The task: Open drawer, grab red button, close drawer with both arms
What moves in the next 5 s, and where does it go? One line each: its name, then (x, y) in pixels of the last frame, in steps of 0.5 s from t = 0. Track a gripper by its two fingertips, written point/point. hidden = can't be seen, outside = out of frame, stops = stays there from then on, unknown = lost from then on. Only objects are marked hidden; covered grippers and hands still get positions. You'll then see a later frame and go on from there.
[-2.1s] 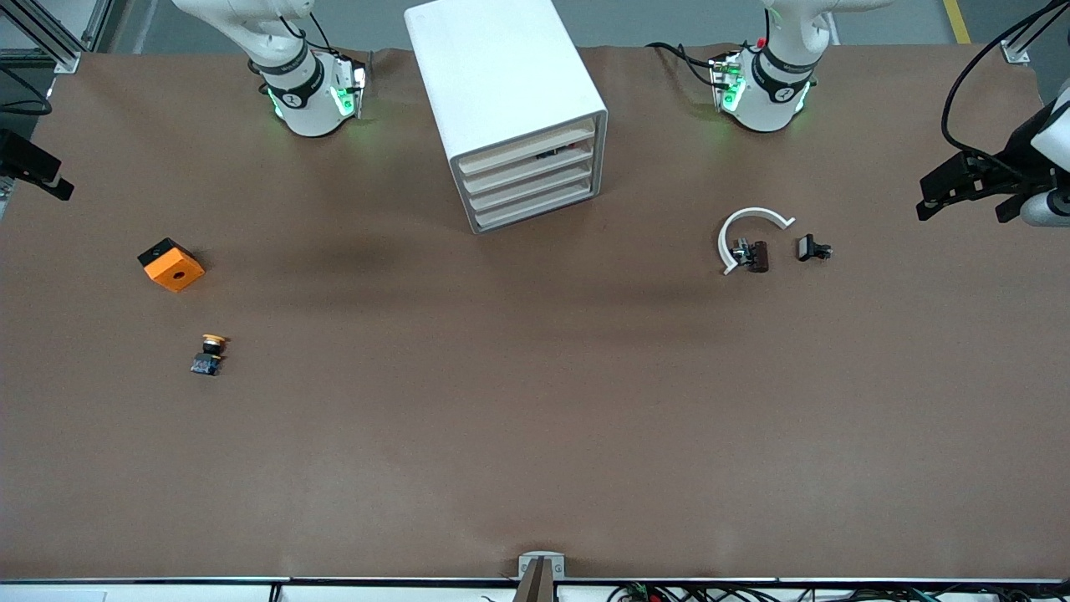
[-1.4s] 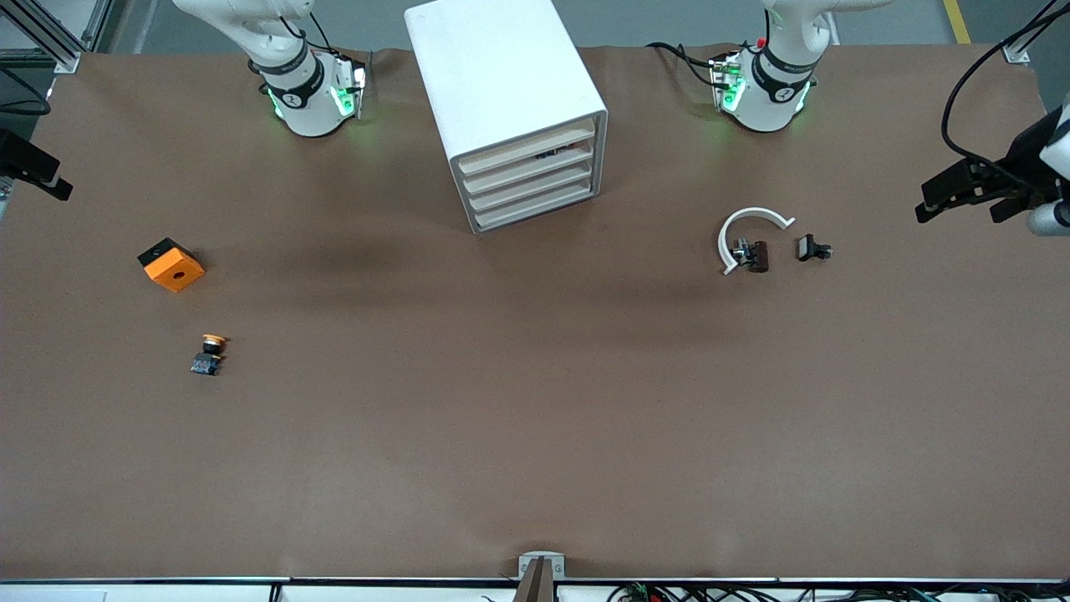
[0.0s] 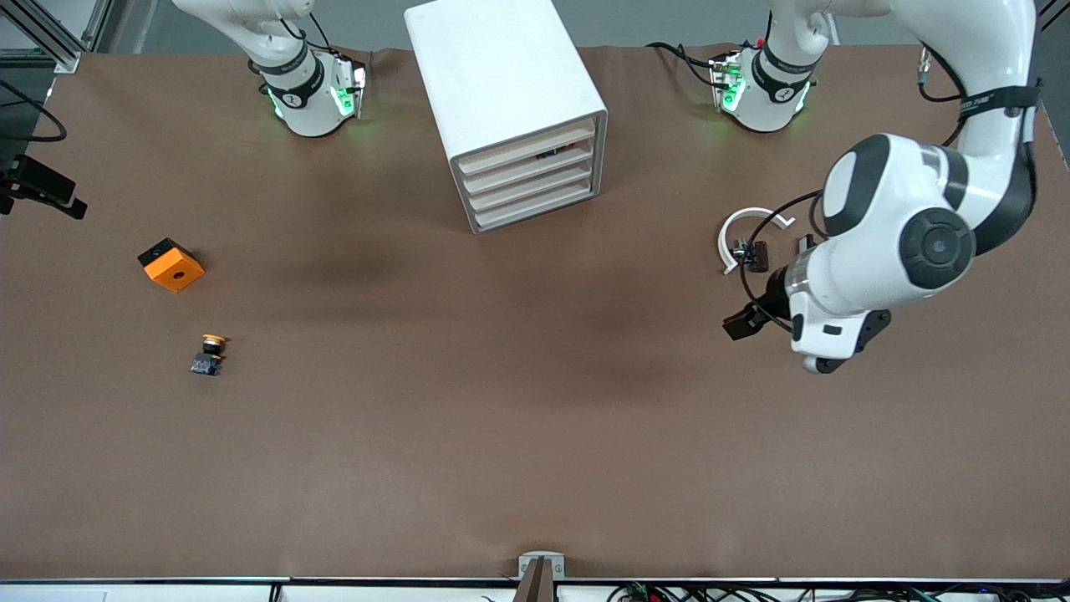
robot's left gripper: (730, 324)/(771, 291) (698, 324)/(728, 282) (664, 293)/(683, 247) (627, 258)/(640, 211) (604, 252)/(615, 207) (573, 248)/(583, 205) (541, 229)/(550, 190) (523, 213)/(530, 177) (518, 197)/(523, 166) (518, 186)/(520, 170) (517, 184)/(519, 168)
robot's right gripper: (15, 209)/(83, 213) (11, 213)/(80, 217) (5, 212)/(74, 217) (10, 225)/(78, 231) (28, 244)/(92, 250) (21, 256)/(84, 264) (21, 261)/(84, 269) (24, 263)/(87, 271) (21, 262)/(83, 270) (26, 262)/(87, 272) (44, 260)/(101, 275)

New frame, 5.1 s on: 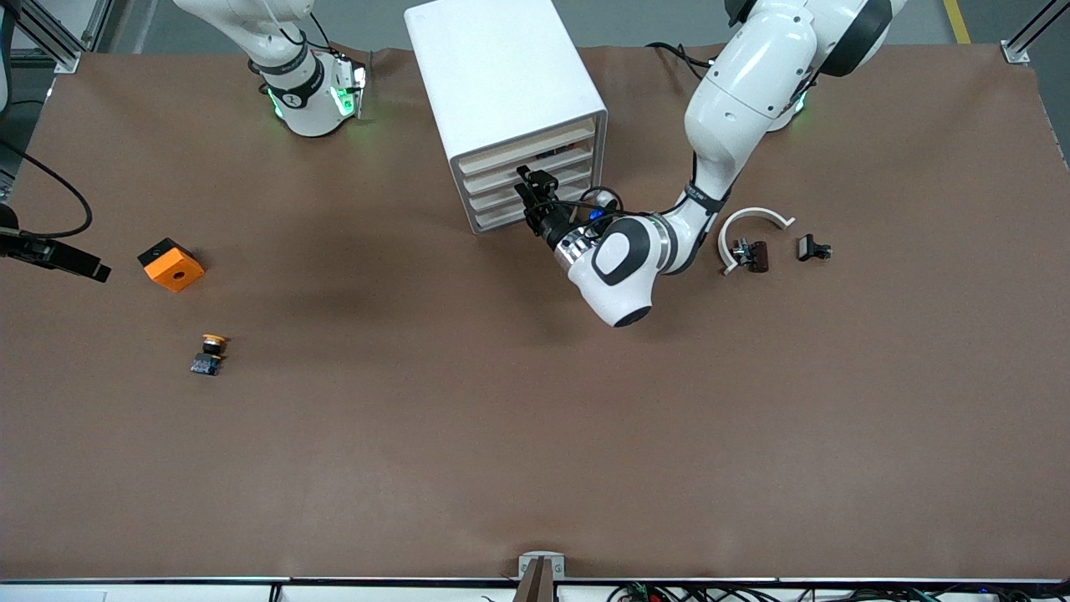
white drawer: (508, 120) (508, 120) (508, 120) (510, 125) (516, 135) (523, 151) (531, 167) (537, 182) (540, 192) stops
red push button: hidden hidden hidden hidden (563, 155) (573, 171) (581, 185) (586, 199) (588, 207) stops
robot's left gripper: (517, 183)/(519, 167) (513, 179)/(515, 163) (508, 166)/(509, 159) (509, 165)/(509, 161) (517, 180)/(517, 176) (527, 196)/(527, 192) (538, 213)/(538, 209) (564, 233)/(565, 225) (569, 245)/(573, 219) (572, 251)/(579, 214) (606, 256)/(622, 208)
robot's right gripper: (47, 260)/(104, 275) (67, 258)/(122, 278) (79, 256)/(132, 279) (107, 253)/(157, 281) (137, 251)/(186, 282) (155, 246)/(201, 282) (188, 239)/(230, 279) (261, 231)/(299, 275) (363, 202)/(394, 249) (430, 179)/(453, 228) (484, 172)/(504, 220)

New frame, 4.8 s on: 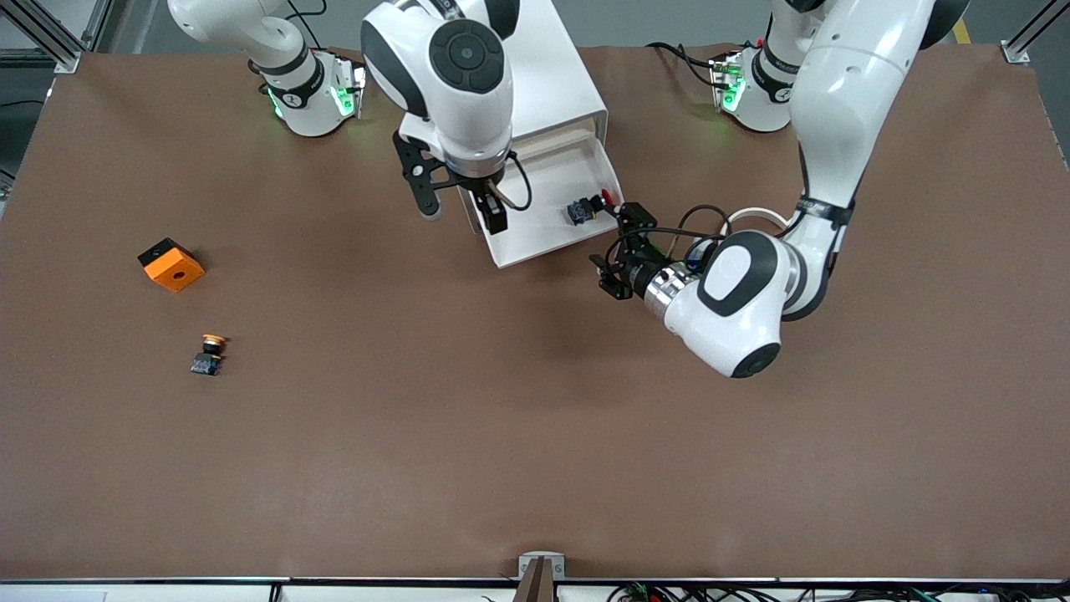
red push button: (588, 207) (588, 207) (588, 207) (588, 207) (588, 207) (588, 207) (588, 207) (588, 207) (587, 212) (537, 227) (427, 255)
robot's left gripper: (591, 253)/(604, 208) (654, 275)/(681, 228) (744, 275)/(786, 239) (805, 271)/(853, 243) (837, 273)/(890, 252) (908, 240)/(970, 233) (928, 215)/(995, 208) (914, 212)/(982, 210) (912, 211)/(981, 209) (888, 211)/(957, 212) (782, 252)/(843, 252)
robot's right gripper: (468, 175)/(489, 223) (503, 173)/(524, 220) (533, 186)/(554, 229) (549, 184)/(572, 226) (559, 192)/(580, 233) (564, 186)/(586, 226) (564, 187)/(588, 224) (578, 208)/(591, 224) (573, 211)/(587, 226) (514, 225)/(534, 236) (411, 270)/(434, 278)

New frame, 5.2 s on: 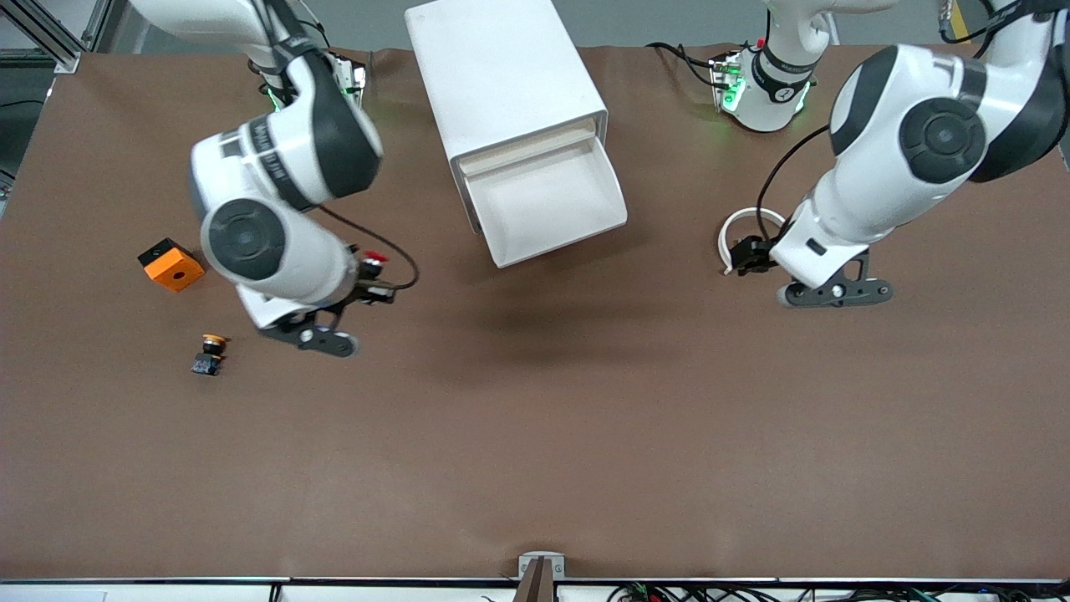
white drawer: (540, 192) (540, 192) (540, 192) (540, 192) (540, 192) (536, 185) (532, 178) (523, 156) (515, 136) (512, 130) (509, 123)
red push button: (369, 269) (272, 317) (239, 345) (248, 355) (261, 356) stops
robot's left gripper: (742, 270)/(800, 268) (679, 303)/(732, 293) (637, 307)/(684, 291) (589, 296)/(634, 279) (565, 280)/(609, 265) (544, 261)/(588, 248) (527, 250)/(569, 236) (512, 234)/(552, 217) (500, 218)/(539, 198) (491, 207)/(528, 186) (490, 205)/(527, 183)
robot's right gripper: (355, 287)/(379, 294) (256, 339)/(280, 341) (222, 364)/(244, 367) (230, 370)/(249, 375) (246, 369)/(265, 373) (247, 368)/(265, 372) (242, 366)/(260, 370) (243, 368)/(262, 372) (237, 367)/(266, 373) (221, 361)/(264, 370) (181, 345)/(230, 354)

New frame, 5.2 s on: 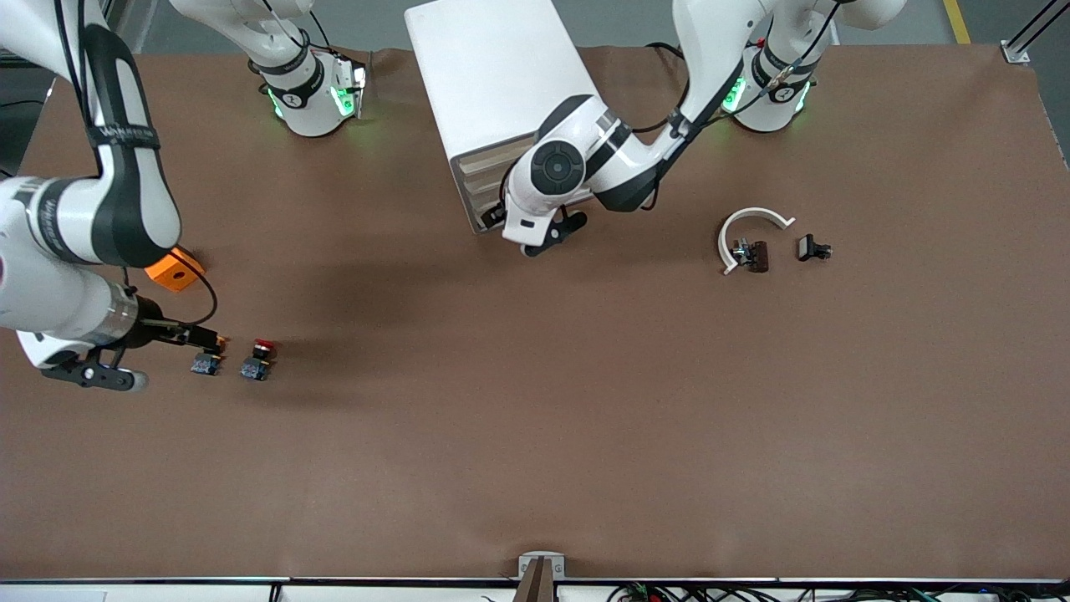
robot's left gripper: (494, 216)/(531, 193) (548, 280)/(587, 256) (634, 332)/(676, 311) (756, 354)/(802, 339) (860, 348)/(912, 341) (899, 312)/(959, 305) (940, 257)/(1007, 253) (959, 207)/(1036, 205) (966, 188)/(1044, 186) (954, 198)/(1031, 197) (944, 205)/(1020, 205)
robot's right gripper: (161, 334)/(212, 344) (109, 300)/(165, 311) (79, 264)/(139, 273) (45, 265)/(110, 270) (18, 232)/(87, 238) (20, 220)/(86, 229) outside/(66, 210) outside/(69, 199) (0, 188)/(71, 193) (6, 171)/(76, 176) (7, 172)/(76, 176)

